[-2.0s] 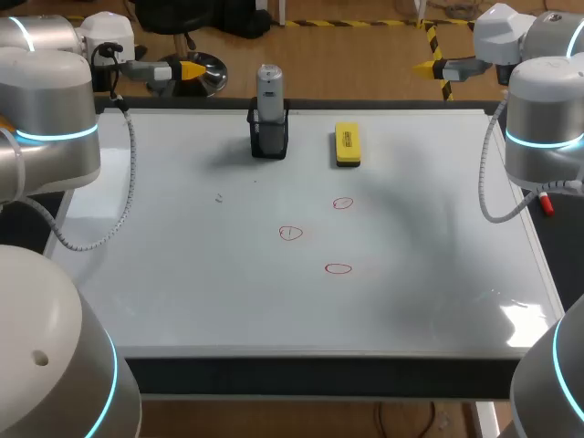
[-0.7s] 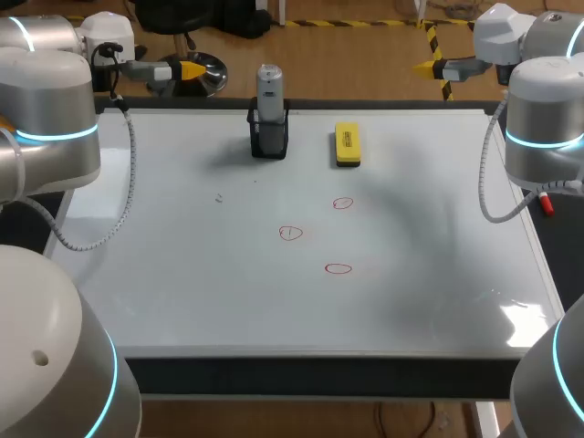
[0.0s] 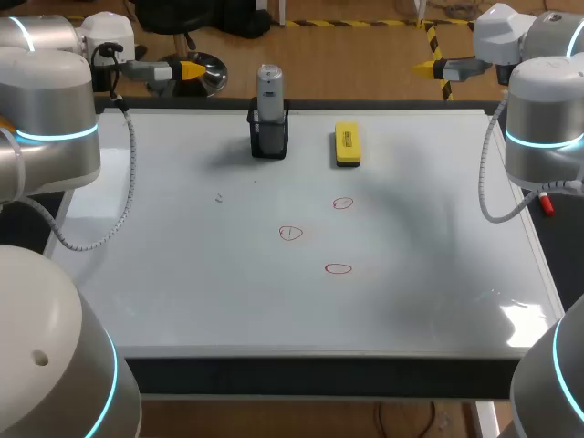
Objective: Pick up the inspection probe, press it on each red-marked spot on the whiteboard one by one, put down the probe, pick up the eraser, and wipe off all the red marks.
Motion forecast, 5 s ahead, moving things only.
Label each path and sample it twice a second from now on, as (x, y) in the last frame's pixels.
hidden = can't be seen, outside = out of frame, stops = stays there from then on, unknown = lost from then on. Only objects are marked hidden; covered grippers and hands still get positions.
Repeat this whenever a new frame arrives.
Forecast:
robot's left gripper: (172, 58) (184, 57) (206, 62) (229, 71) (244, 81) (260, 85) (274, 94) (280, 98) (281, 93) (277, 88) (277, 90)

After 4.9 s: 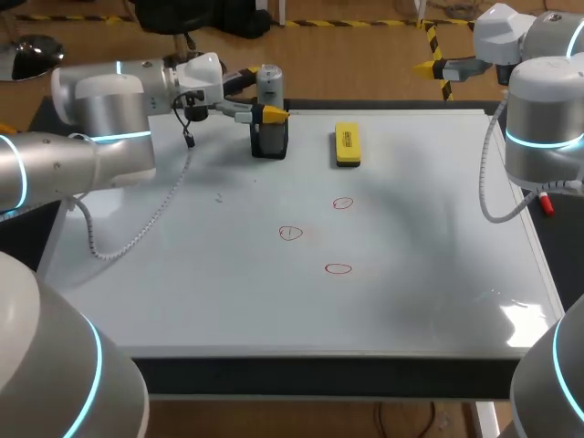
gray inspection probe: (270, 109) (271, 107) (270, 106) (269, 106) (266, 99) (263, 80) (259, 61) (247, 55) (220, 71) (199, 91) (194, 110)
robot's left gripper: (277, 90) (277, 90) (277, 92) (273, 95) (273, 87) (272, 66) (268, 43) (255, 33) (225, 48) (204, 73) (197, 97)

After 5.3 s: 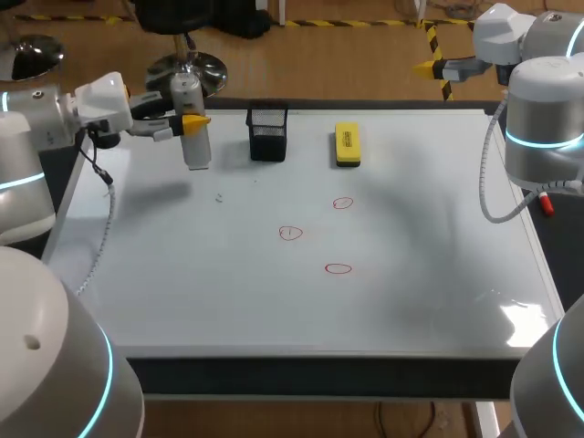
robot's right gripper: (442, 49) (442, 49) (442, 49) (442, 49) (422, 54) (396, 54) (378, 68) (363, 97) (358, 107) (356, 115) (357, 122)

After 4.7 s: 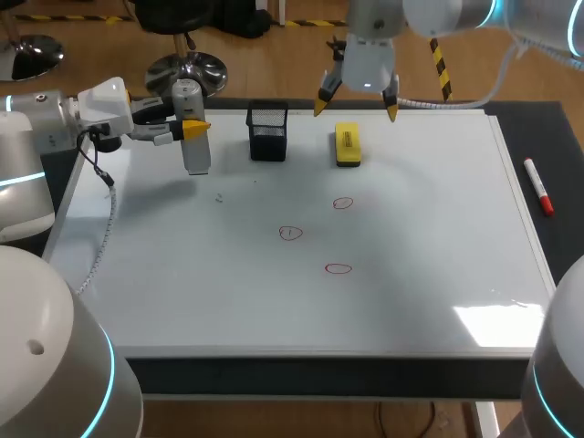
yellow whiteboard eraser: (348, 144) (348, 144) (348, 144) (348, 144) (348, 144) (347, 144) (347, 143) (351, 139) (363, 128) (376, 120) (393, 120)
robot's right gripper: (355, 118) (355, 125) (348, 129) (350, 136) (349, 138) (348, 140) (348, 140) (350, 136) (359, 126) (378, 114) (395, 112)

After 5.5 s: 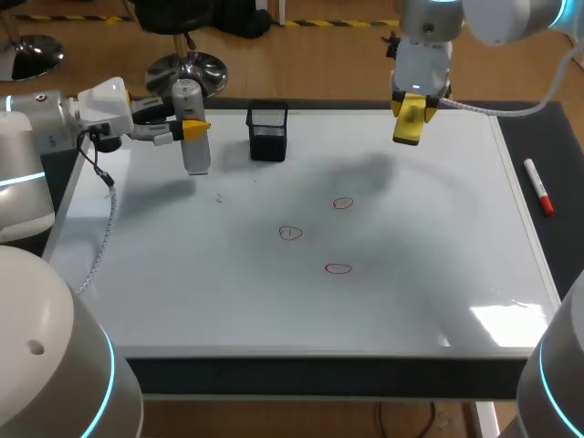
gray inspection probe: (192, 127) (192, 127) (192, 127) (192, 127) (201, 123) (223, 141) (244, 154) (260, 165) (276, 174) (285, 184) (288, 190)
yellow whiteboard eraser: (410, 120) (428, 121) (433, 124) stops
robot's left gripper: (197, 111) (197, 111) (197, 111) (197, 111) (207, 108) (229, 125) (251, 138) (267, 149) (284, 159) (293, 169) (297, 176)
robot's right gripper: (414, 114) (433, 117) (438, 119) stops

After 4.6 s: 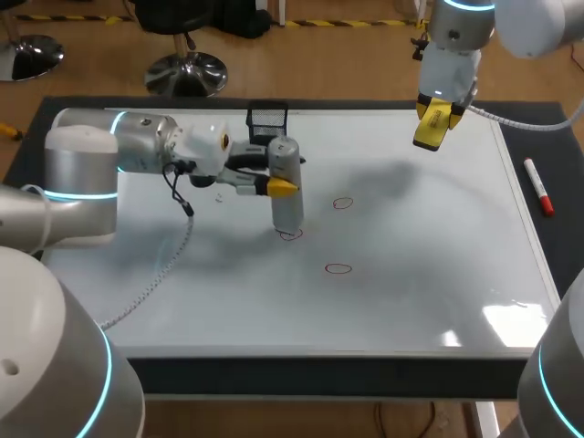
gray inspection probe: (287, 185) (289, 190) (289, 192) (288, 193) (286, 181) (267, 157) (235, 133) (208, 122) (197, 118) stops
yellow whiteboard eraser: (433, 124) (433, 124) (433, 124) (433, 124) (433, 124) (433, 124) (433, 124) (433, 124) (433, 124) (433, 124) (415, 127)
robot's left gripper: (294, 170) (297, 176) (297, 178) (297, 180) (294, 168) (278, 145) (240, 116) (211, 107) (202, 102) stops
robot's right gripper: (439, 119) (439, 119) (439, 119) (439, 119) (439, 119) (439, 119) (439, 119) (439, 119) (439, 119) (439, 119) (421, 120)

